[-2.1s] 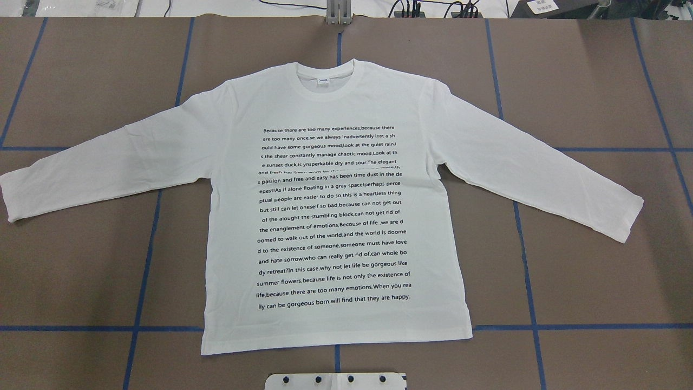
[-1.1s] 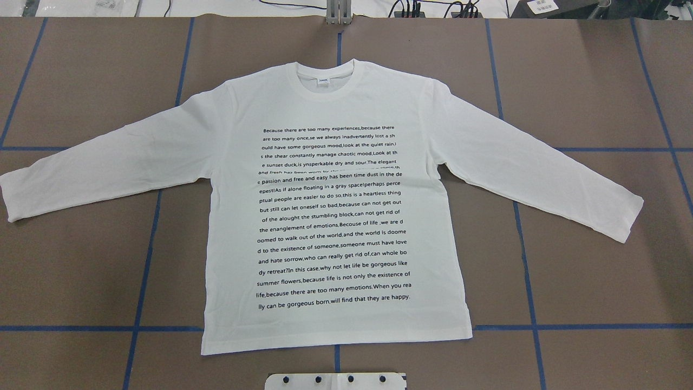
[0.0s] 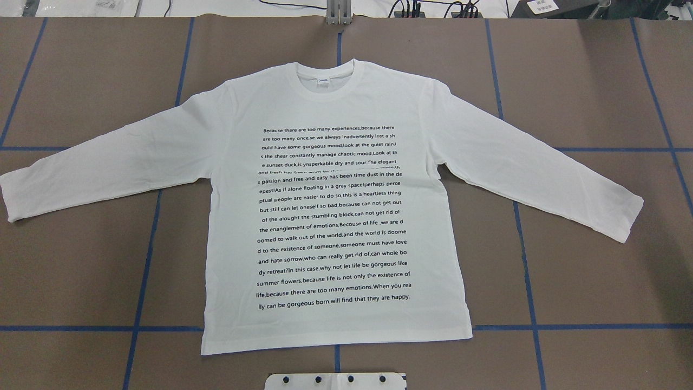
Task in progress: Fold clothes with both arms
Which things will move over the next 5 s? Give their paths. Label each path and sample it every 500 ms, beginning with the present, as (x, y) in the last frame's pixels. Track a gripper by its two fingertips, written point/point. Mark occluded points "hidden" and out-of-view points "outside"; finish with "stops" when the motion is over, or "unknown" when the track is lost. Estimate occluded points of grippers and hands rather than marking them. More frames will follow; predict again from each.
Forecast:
robot's right gripper: outside (644, 173)/(680, 170) (630, 198)/(663, 194) (629, 208)/(658, 205) (627, 208)/(654, 205) (625, 207)/(646, 204) (621, 204)/(640, 202) (628, 201)/(630, 201) (629, 184)/(630, 184) (598, 135)/(598, 135) (489, 76)/(490, 76)

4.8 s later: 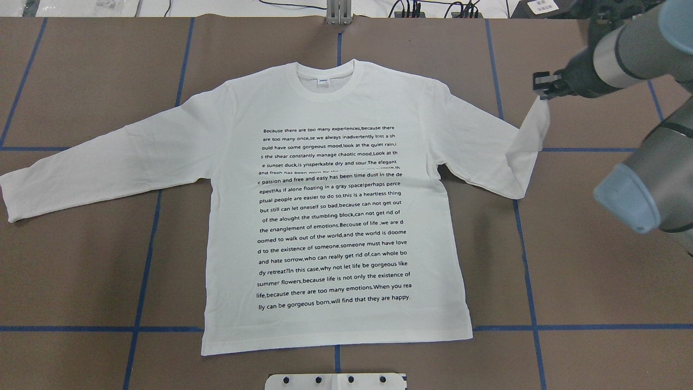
white long-sleeve printed shirt: (322, 200) (309, 202) stops
robot's left gripper: outside outside outside outside outside outside outside outside outside/(5, 207) outside/(24, 222) (6, 209)/(23, 222)
robot's right gripper: (540, 95)/(541, 95) (400, 60)/(401, 61) (276, 93)/(277, 93) (251, 124)/(252, 124) (221, 124)/(249, 127) (248, 88)/(294, 94) (365, 52)/(411, 53) (482, 55)/(529, 49) (503, 59)/(549, 52) (508, 62)/(554, 56) (509, 63)/(555, 57)

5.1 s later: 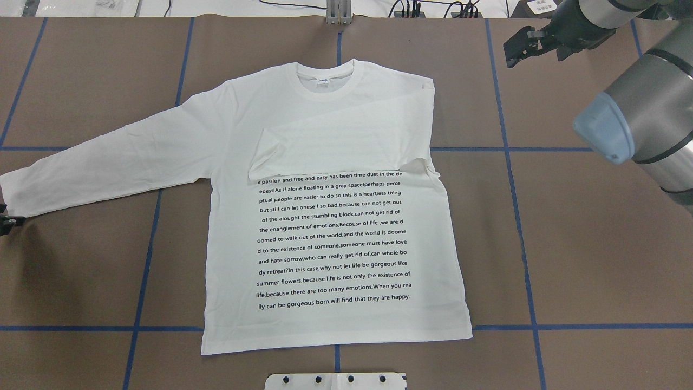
white long-sleeve printed shirt: (305, 205) (305, 205) (308, 205) (312, 205) (317, 204) (323, 205) (329, 207) stops
robot's left gripper: (6, 209)/(23, 221) (13, 212)/(20, 217) (22, 208)/(23, 208) (50, 155)/(50, 156) (109, 92)/(109, 92) (184, 44)/(185, 44) (291, 72)/(292, 72) (365, 122)/(366, 122) (383, 174)/(387, 174) (350, 178)/(380, 182) (247, 122)/(283, 135)
robot's right gripper: (509, 64)/(555, 57) (509, 64)/(556, 57) (509, 64)/(555, 57) (509, 64)/(555, 57) (509, 64)/(555, 58) (510, 64)/(556, 58) (510, 64)/(556, 58) (510, 66)/(557, 59) (511, 66)/(558, 60) (500, 71)/(546, 66) (439, 100)/(484, 97)

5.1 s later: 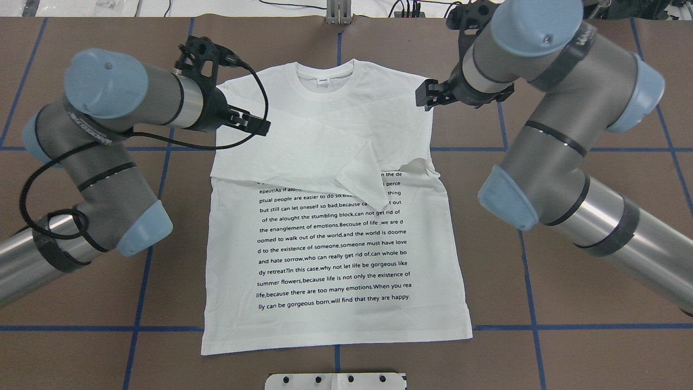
robot's left gripper: (231, 111)/(267, 127) (147, 75)/(180, 98) (138, 74)/(171, 97) stops
robot's right gripper: (426, 107)/(472, 105) (353, 143)/(394, 140) (328, 162)/(364, 160) (327, 171)/(361, 168) (331, 175)/(363, 172) (333, 179)/(362, 175) (346, 174)/(352, 173) (376, 164)/(377, 164) (406, 163)/(407, 163) (411, 157)/(416, 156) (391, 153)/(427, 144)

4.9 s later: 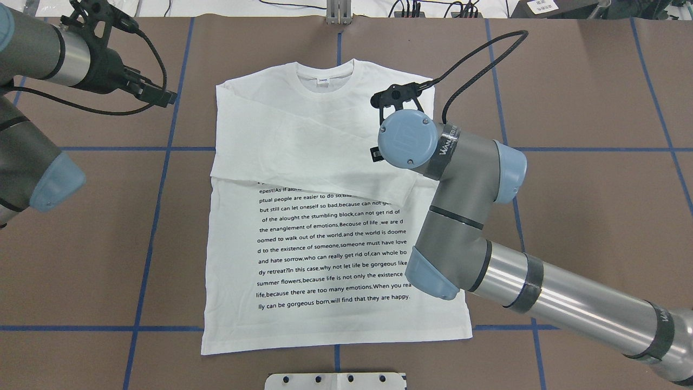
robot's left gripper: (140, 76)/(174, 98) (147, 123)/(184, 137) (173, 235)/(213, 240) (192, 316)/(234, 315) (195, 326)/(233, 324) (198, 330)/(232, 329) (200, 342)/(232, 342) (202, 346)/(232, 347) (208, 346)/(229, 346) (220, 345)/(221, 345) (226, 339)/(228, 339)
robot's right gripper: (394, 153)/(425, 145) (403, 175)/(447, 170) (425, 233)/(472, 233) (431, 258)/(479, 259) (431, 260)/(479, 261) (431, 260)/(478, 261) (431, 260)/(478, 261) (431, 260)/(478, 262) (431, 260)/(479, 262) (433, 261)/(480, 262) (456, 271)/(501, 271)

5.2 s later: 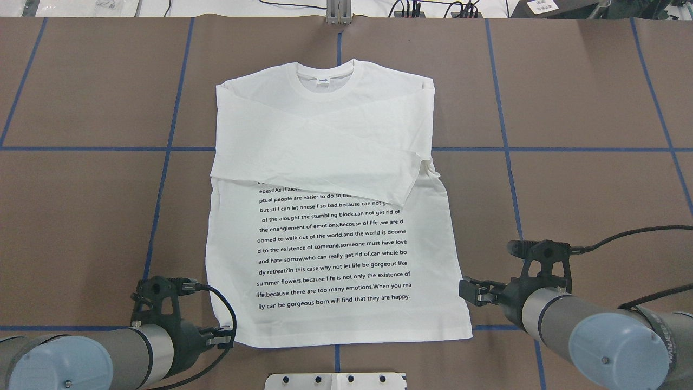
white long-sleeve printed shirt: (332, 210) (334, 208) (334, 208) (334, 208) (334, 208) (334, 208) (339, 215) (345, 232) (343, 202) (338, 170) (334, 166)
robot's left gripper: (227, 330)/(229, 330) (229, 310)/(230, 310) (230, 305)/(231, 305) (230, 304)/(231, 304) (229, 304)/(230, 304) (228, 303)/(230, 303) (228, 305)/(229, 305) (205, 336)/(207, 336) (206, 283)/(207, 283) (195, 171)/(196, 171) (199, 125)/(201, 125)
robot's right gripper: (465, 281)/(509, 282) (454, 303)/(492, 304) (444, 312)/(475, 312) (444, 324)/(473, 323) (448, 329)/(474, 327) (454, 330)/(463, 329) (466, 332)/(468, 331) (510, 328)/(512, 328) (517, 246)/(519, 246) (499, 152)/(502, 152) (466, 108)/(468, 108)

